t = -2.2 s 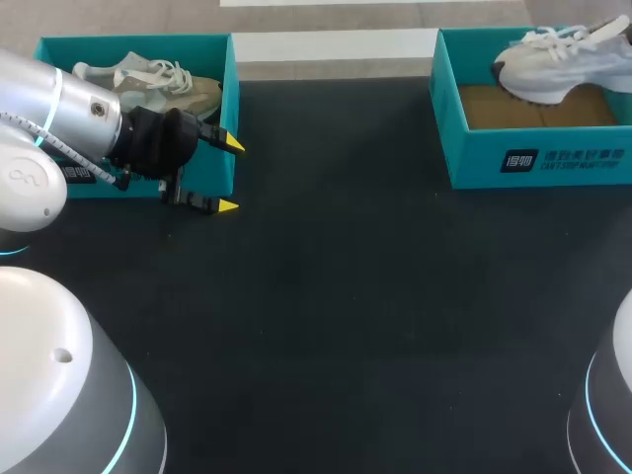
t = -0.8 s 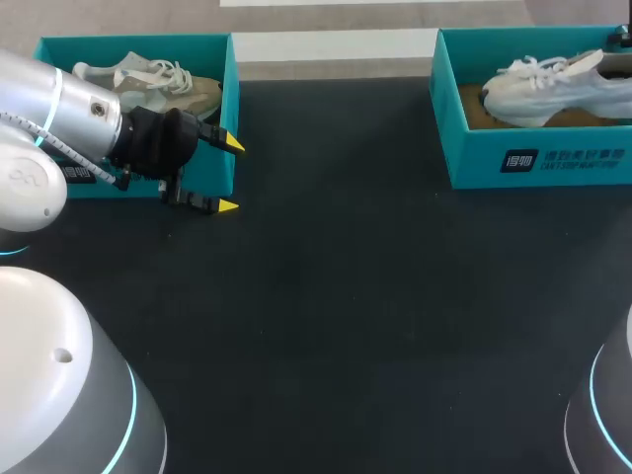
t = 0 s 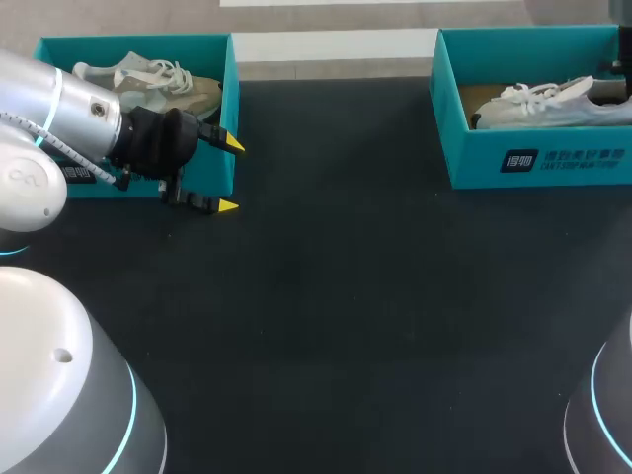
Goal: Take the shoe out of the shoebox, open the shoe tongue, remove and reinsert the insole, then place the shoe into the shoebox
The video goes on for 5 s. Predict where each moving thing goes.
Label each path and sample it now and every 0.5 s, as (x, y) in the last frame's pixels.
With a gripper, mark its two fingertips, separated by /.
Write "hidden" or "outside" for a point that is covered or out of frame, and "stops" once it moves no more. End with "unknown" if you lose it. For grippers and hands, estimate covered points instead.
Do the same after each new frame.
beige and white sneaker: (560, 114) (557, 123) (557, 130) stops
robot's left gripper: (240, 159)/(235, 208) (240, 159)/(235, 208) (239, 159)/(235, 208) (239, 159)/(235, 208) (240, 159)/(235, 208) (239, 159)/(235, 208) (240, 159)/(235, 208) (239, 159)/(235, 208) (239, 159)/(235, 208) (229, 138)/(212, 188) (210, 123)/(175, 163)
robot's right gripper: outside outside (630, 139)/outside (630, 143)/outside (627, 143)/outside (622, 125)/outside (607, 86)/outside (606, 63)/outside (593, 78)/outside (584, 108)/outside (584, 120)/outside

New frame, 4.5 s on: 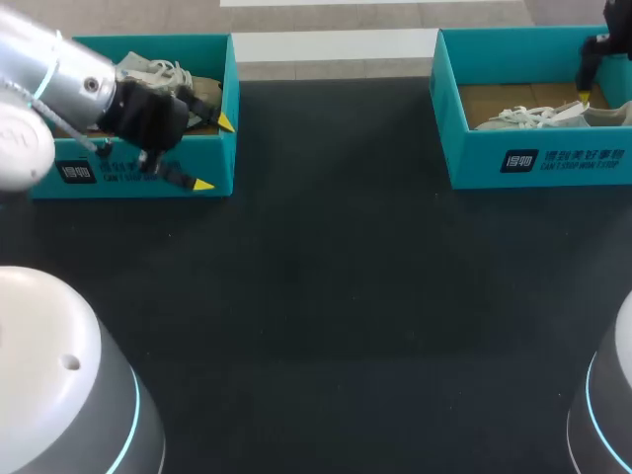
robot's left gripper: (229, 138)/(212, 188) (210, 123)/(175, 163) (213, 120)/(173, 155) (210, 118)/(169, 150) (177, 94)/(132, 109) (180, 84)/(133, 97) (153, 77)/(106, 86) (118, 70)/(70, 70) (108, 63)/(60, 61) (92, 60)/(44, 57) (91, 63)/(64, 61)

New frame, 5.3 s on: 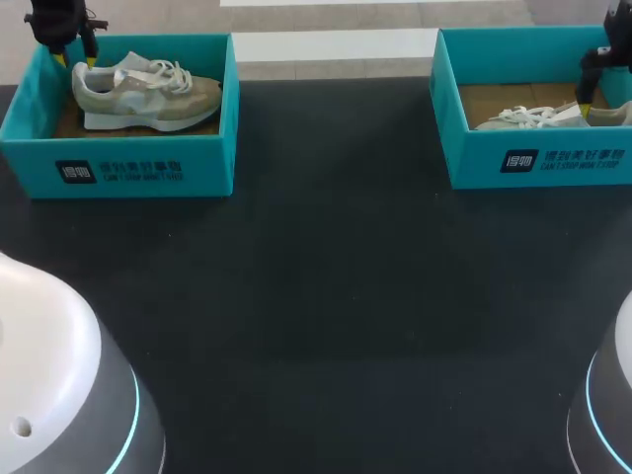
beige and white sneaker: (144, 96) (144, 96) (144, 96) (145, 94) (141, 72) (129, 50) (117, 27) (117, 23) (153, 54) (188, 78) (204, 91)
robot's left gripper: (89, 70)/(69, 68) (86, 79)/(67, 78) (88, 85)/(69, 84) (83, 88)/(75, 87) (77, 71)/(71, 70) (45, 25)/(39, 23) (27, 5)/(20, 3) (34, 17)/(28, 15) (61, 45)/(54, 43) (106, 80)/(98, 78) (106, 82)/(99, 80)

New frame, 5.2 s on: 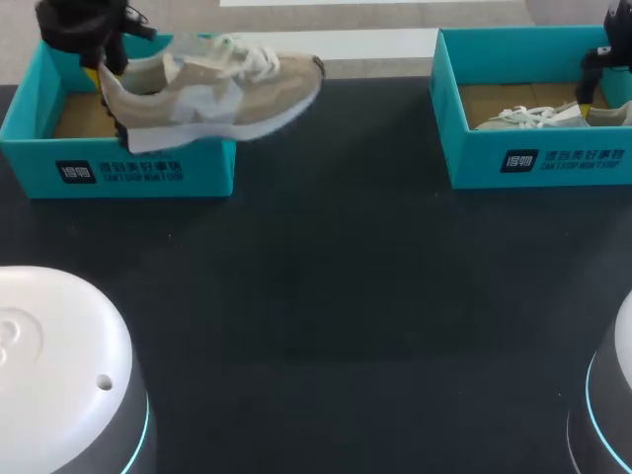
beige and white sneaker: (206, 96) (282, 145) (331, 192) (380, 238) (369, 277) (364, 291) (359, 294) stops
robot's left gripper: (111, 90)/(103, 88) (182, 139)/(174, 137) (254, 178)/(247, 176) (285, 220)/(278, 218) (282, 260)/(276, 257) (281, 275)/(275, 272) (296, 286)/(264, 274) (283, 257)/(224, 256) (265, 251)/(207, 266) (227, 255)/(176, 286) (216, 251)/(176, 294)

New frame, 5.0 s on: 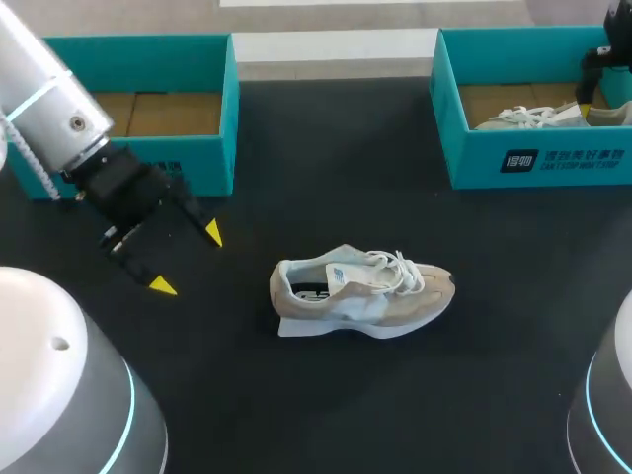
robot's left gripper: (216, 251)/(176, 294) (203, 258)/(183, 303) (214, 259)/(209, 306) (212, 259)/(212, 308) (223, 265)/(224, 313) (259, 271)/(261, 318) (286, 277)/(288, 322) (302, 283)/(306, 324) (301, 279)/(306, 318) (298, 278)/(301, 316) (298, 277)/(300, 314)

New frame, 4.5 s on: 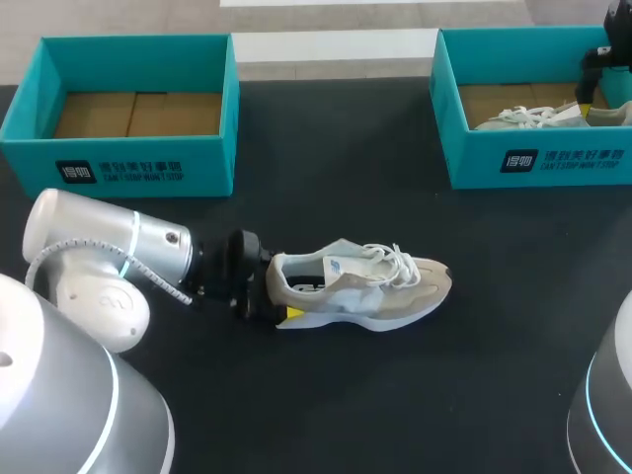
robot's right gripper: (584, 120)/outside (584, 120)/outside (523, 142)/(579, 146) (471, 172)/(531, 171) (462, 183)/(521, 180) (363, 226)/(423, 220) (345, 227)/(404, 220) (318, 251)/(375, 246) (312, 268)/(367, 262) (324, 276)/(375, 267) (349, 282)/(376, 275)

